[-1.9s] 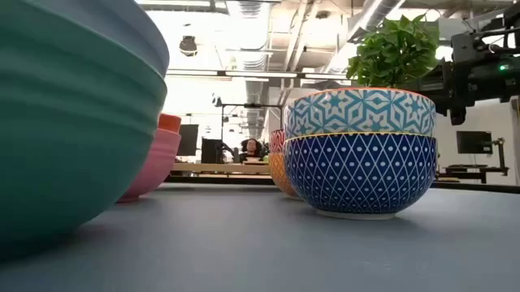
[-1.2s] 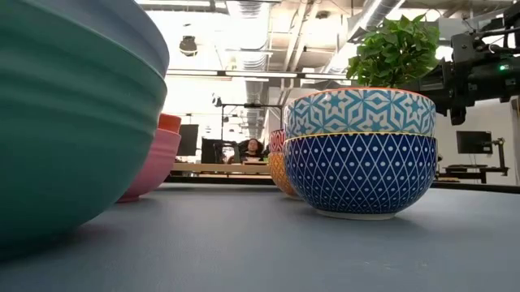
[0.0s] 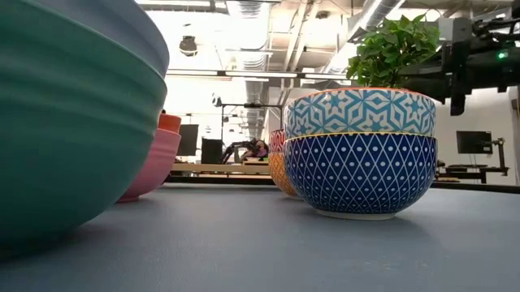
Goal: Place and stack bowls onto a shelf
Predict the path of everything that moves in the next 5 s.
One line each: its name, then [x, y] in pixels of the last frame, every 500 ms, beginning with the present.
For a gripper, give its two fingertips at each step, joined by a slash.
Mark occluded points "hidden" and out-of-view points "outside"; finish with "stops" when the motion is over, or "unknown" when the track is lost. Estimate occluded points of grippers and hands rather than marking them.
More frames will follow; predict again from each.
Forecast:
red-orange ribbed bowl: [120, 144] [120, 144] [120, 144] [120, 144] [120, 144] [120, 144] [120, 144] [108, 139] [134, 88] [165, 56] [204, 98]
pink ribbed bowl: [120, 162] [120, 162] [120, 162] [120, 162] [120, 162] [120, 162] [120, 162] [109, 161] stops
robot's left gripper: [148, 107]/[145, 90] [148, 108]/[146, 91] [149, 102]/[152, 84] [144, 61]/[135, 34] [153, 57]/[151, 32] [149, 112]/[141, 96] [138, 136]/[127, 129] [137, 132]/[137, 132] [158, 96]/[158, 96] [179, 62]/[179, 62] [206, 97]/[206, 97]
robot's right gripper: [399, 73]/[402, 85] [400, 77]/[404, 87] [401, 83]/[406, 95] [400, 64]/[403, 75] [378, 40]/[381, 49] [358, 81]/[362, 86] [357, 94]/[361, 100] stops

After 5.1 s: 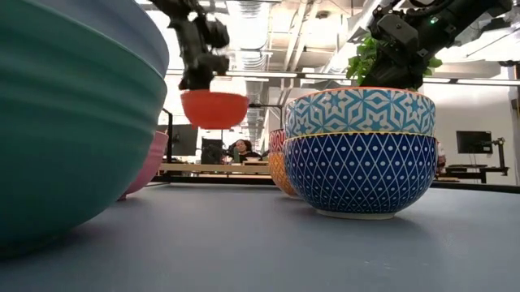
red-orange ribbed bowl: [214, 109] [205, 131] [201, 142] [199, 144] stops
robot's left gripper: [207, 112]/[207, 112] [199, 130]/[199, 130] [196, 143]/[196, 143] [191, 138]/[191, 138] [192, 137]/[194, 136] [191, 136]/[194, 133] [200, 110]/[201, 106] [185, 48]/[178, 39] [134, 93]/[124, 84] [111, 136]/[102, 131] [112, 140]/[105, 134]

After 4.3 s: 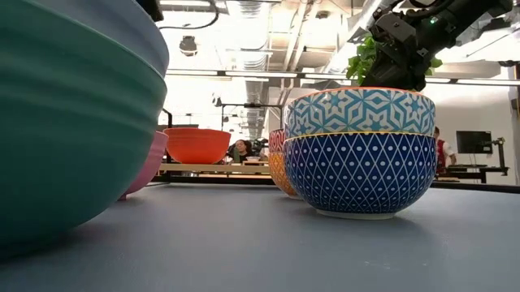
pink ribbed bowl: [108, 162] hidden hidden hidden hidden [188, 4] [216, 24] [208, 99] [198, 101] [205, 98] [201, 114]
robot's left gripper: [111, 127]/[101, 121] [117, 135]/[110, 128] [105, 151]/[97, 146] [100, 149]/[99, 149] [119, 107]/[118, 107] [186, 14]/[186, 14] [201, 29]/[201, 29] [195, 90]/[195, 90] [187, 90]/[187, 90] [195, 94]/[195, 94] [193, 107]/[193, 107]

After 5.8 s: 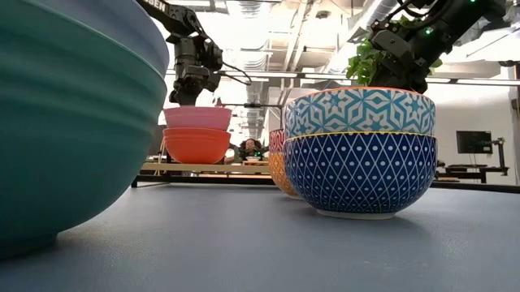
pink ribbed bowl: [197, 124] [197, 132] [198, 132] [200, 133] stops
robot's left gripper: [193, 118]/[193, 118] [193, 118]/[193, 118] [196, 118]/[196, 117] [197, 118]/[198, 117] [188, 121]/[190, 118] [194, 112]/[196, 110] [210, 104]/[211, 99] [206, 125]/[208, 120] [212, 91]/[214, 80] [189, 66]/[187, 51] [104, 17]/outside

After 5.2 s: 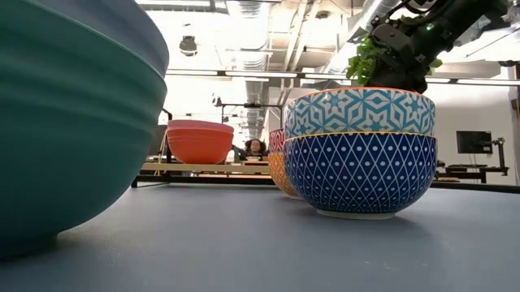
grey-blue ribbed bowl: [49, 85] [49, 85] [49, 85] [49, 85] [49, 85] [49, 85] [49, 85] [31, 74] [41, 54] [77, 33] [153, 38]
teal ribbed bowl: [45, 130] [45, 130] [45, 130] [45, 130] [45, 130] [45, 130] [45, 130] [27, 114] [38, 98] [59, 126] [63, 134]
robot's left gripper: [103, 12]/outside [98, 19]/[91, 11] [118, 33]/[112, 16] [85, 68]/[69, 44] [84, 88]/[67, 71] [77, 97]/[60, 83] [68, 104]/[52, 93] [59, 110]/[59, 110] [84, 57]/[83, 57] [119, 33]/[119, 33] [169, 18]/[169, 18]
robot's right gripper: [357, 100]/[363, 106] [349, 90]/[356, 99] [348, 86]/[355, 97] [352, 138]/[361, 145] [360, 143]/[368, 151] stops

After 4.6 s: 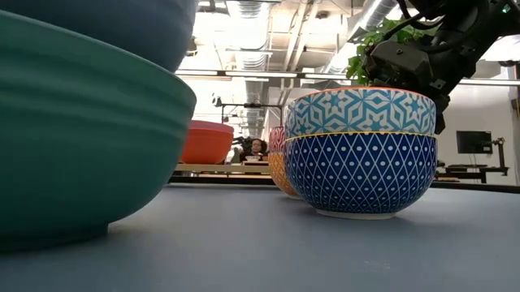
grey-blue ribbed bowl: [85, 28] [169, 40] [216, 64] [207, 117] [204, 114] [203, 114] [197, 127] [200, 128] stops
robot's left gripper: [130, 30]/[130, 30] [179, 23]/[179, 23] [197, 60]/[197, 60] [189, 106]/[189, 106] [186, 106]/[186, 106] [185, 106]/[185, 106] [187, 107]/[192, 105] [184, 83]/[187, 81] [182, 110]/[182, 110] [185, 92]/[185, 92] outside

